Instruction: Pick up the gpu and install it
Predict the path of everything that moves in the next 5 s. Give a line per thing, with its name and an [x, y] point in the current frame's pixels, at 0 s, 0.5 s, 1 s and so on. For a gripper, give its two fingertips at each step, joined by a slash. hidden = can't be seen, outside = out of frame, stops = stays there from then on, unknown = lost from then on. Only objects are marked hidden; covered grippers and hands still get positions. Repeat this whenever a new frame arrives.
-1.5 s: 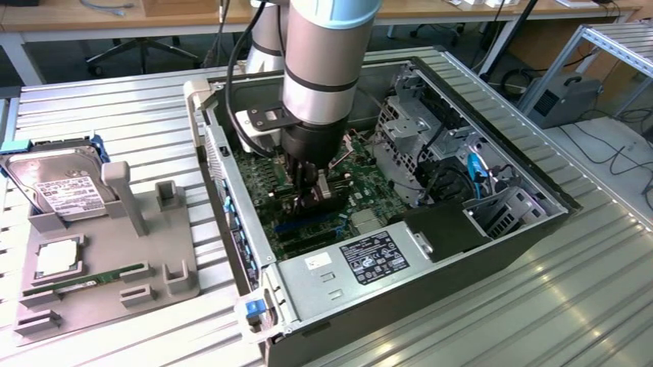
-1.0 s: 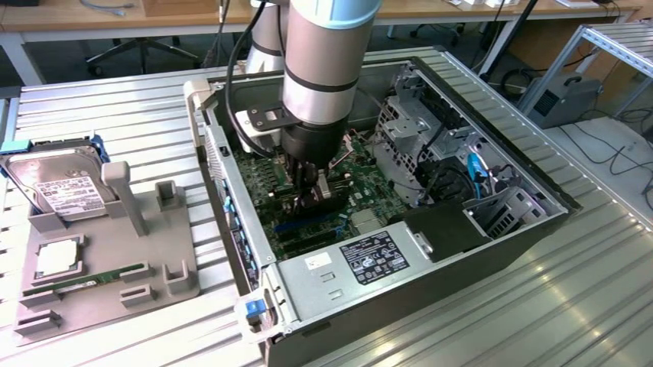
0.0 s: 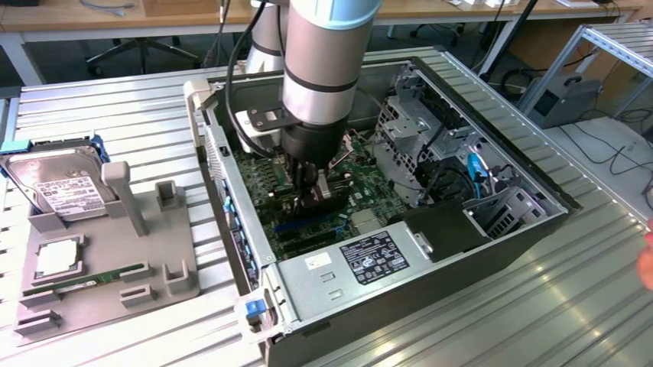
gripper: [299, 199]/[303, 208] [299, 200]/[303, 209] [299, 200]/[303, 209] [299, 200]/[303, 209] [299, 200]/[303, 210] [297, 196]/[305, 212] [298, 190]/[306, 206] [302, 187]/[307, 195] [313, 188]/[313, 188] stops

